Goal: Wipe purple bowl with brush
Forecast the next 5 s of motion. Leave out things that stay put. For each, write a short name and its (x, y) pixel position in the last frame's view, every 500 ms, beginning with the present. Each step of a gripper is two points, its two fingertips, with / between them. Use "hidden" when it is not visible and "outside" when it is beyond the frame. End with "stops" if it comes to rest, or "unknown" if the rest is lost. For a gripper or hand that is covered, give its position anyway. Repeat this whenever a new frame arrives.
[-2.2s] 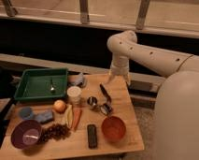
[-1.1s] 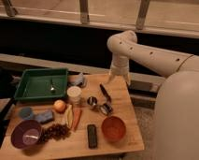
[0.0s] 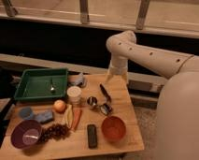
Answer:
robot's right gripper: (109, 82)/(128, 83) (104, 82)/(123, 82) (104, 84)/(122, 84) (104, 88)/(122, 88) (105, 95)/(123, 95) (104, 100)/(121, 100) (103, 104)/(120, 103) (104, 102)/(121, 102) (103, 102)/(119, 103) (105, 104)/(111, 104) (108, 103)/(109, 102)

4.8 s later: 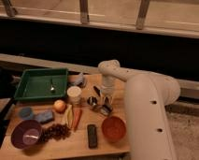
black-handled dish brush: (104, 101) (105, 98) (106, 96) (110, 91) (105, 86) (95, 86) (85, 86) (82, 87) (77, 91) (64, 99) (51, 108)
robot's right gripper: (107, 104)/(108, 103) (109, 100)/(110, 100) (110, 96)/(112, 96) (114, 92)/(116, 92) (109, 86)/(110, 86) (101, 86)/(102, 86) (91, 86)/(92, 86) (87, 87)/(88, 87) (84, 90)/(85, 90) (71, 95)/(73, 94) (57, 103)/(58, 102)

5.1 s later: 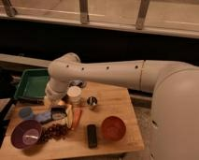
black-handled dish brush: (48, 110) (39, 114) (30, 118) (24, 121) (21, 125) (17, 128) (18, 129) (19, 131) (20, 132) (20, 130) (18, 131)
robot's right gripper: (53, 105)/(55, 104) (38, 113)/(40, 112) (34, 115)/(36, 114) (28, 117)/(29, 115) (18, 123)/(19, 122) (14, 126)/(15, 125) (13, 127)/(14, 125) (15, 127)/(16, 126) (16, 129)/(17, 128) (20, 126)/(21, 125) (15, 127)/(15, 125)

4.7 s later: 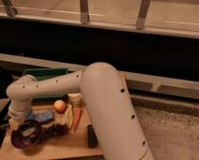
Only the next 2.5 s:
black-handled dish brush: (20, 129) (17, 133) (20, 135) (19, 136) (19, 138) (18, 139)
robot's right gripper: (18, 125)/(19, 124) (13, 130)/(14, 128) (17, 131)/(18, 130) (20, 125)/(21, 124) (13, 130)/(14, 129) (17, 133)/(18, 132)

